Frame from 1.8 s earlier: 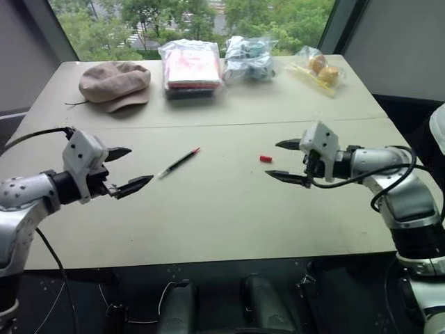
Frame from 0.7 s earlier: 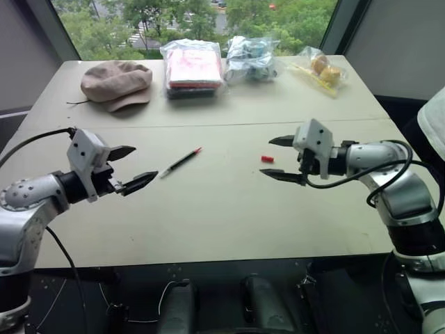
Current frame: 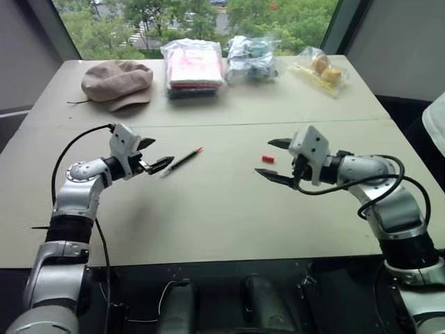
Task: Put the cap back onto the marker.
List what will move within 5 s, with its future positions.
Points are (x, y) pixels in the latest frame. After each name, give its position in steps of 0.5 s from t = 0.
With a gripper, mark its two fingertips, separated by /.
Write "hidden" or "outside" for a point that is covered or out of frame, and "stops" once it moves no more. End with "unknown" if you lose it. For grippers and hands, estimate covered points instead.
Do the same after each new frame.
black marker with red tip: (181, 163) (181, 163) (181, 163) (181, 163) (181, 164) (174, 159) (171, 161) (175, 164) (180, 166) (185, 164) (188, 163)
red marker cap: (267, 159) (267, 159) (267, 159) (267, 159) (267, 159) (267, 159) (267, 159) (264, 159) (260, 158) (249, 156) (241, 158)
left gripper: (156, 140)/(175, 157) (173, 145)/(188, 164) (175, 152)/(190, 168) (178, 157)/(187, 167) (181, 162)/(184, 166) (173, 159)/(176, 163) (171, 161)/(173, 166) (174, 163)/(177, 168) (179, 164)/(181, 169) (184, 162)/(186, 167) (187, 161)/(189, 166)
right gripper: (267, 143)/(254, 169) (271, 141)/(257, 167) (270, 137)/(256, 164) (273, 137)/(258, 163) (276, 138)/(260, 162) (270, 142)/(257, 160) (269, 148)/(258, 163) (266, 151)/(258, 163) (261, 154)/(256, 161) (249, 153)/(247, 159) (241, 154)/(240, 160)

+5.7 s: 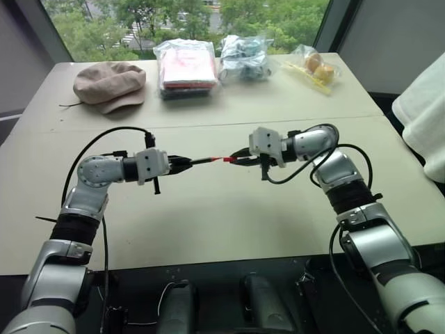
black marker with red tip: (193, 162) (193, 162) (194, 163) (195, 163) (197, 163) (196, 165) (197, 166) (197, 165) (196, 165) (188, 170) (155, 168)
red marker cap: (229, 159) (229, 159) (228, 158) (226, 158) (222, 160) (222, 162) (223, 164) (223, 164) (222, 163) (211, 165) (168, 151)
left gripper: (192, 159)/(193, 165) (192, 160)/(194, 165) (193, 160)/(194, 166) (194, 160)/(195, 166) (197, 160)/(197, 166) (196, 162)/(197, 167) (198, 163)/(198, 168) (198, 162)/(198, 168) (197, 162)/(197, 168) (185, 169)/(186, 174) (152, 169)/(156, 173)
right gripper: (230, 156)/(229, 162) (230, 156)/(229, 162) (229, 156)/(228, 161) (228, 155)/(227, 161) (225, 157)/(224, 163) (225, 159)/(224, 165) (225, 161)/(224, 167) (225, 161)/(224, 167) (223, 160)/(223, 166) (216, 155)/(218, 184) (222, 141)/(217, 169)

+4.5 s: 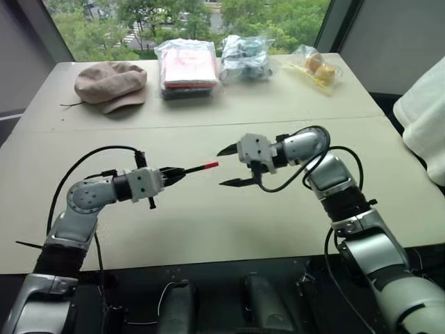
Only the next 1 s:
black marker with red tip: (188, 170) (155, 168) (125, 187)
red marker cap: (211, 165) (168, 151) (129, 168)
left gripper: (185, 169)/(186, 174) (152, 169)/(156, 173) (122, 190)/(129, 190)
right gripper: (216, 155)/(218, 184) (222, 141)/(217, 169) (222, 142)/(215, 170)

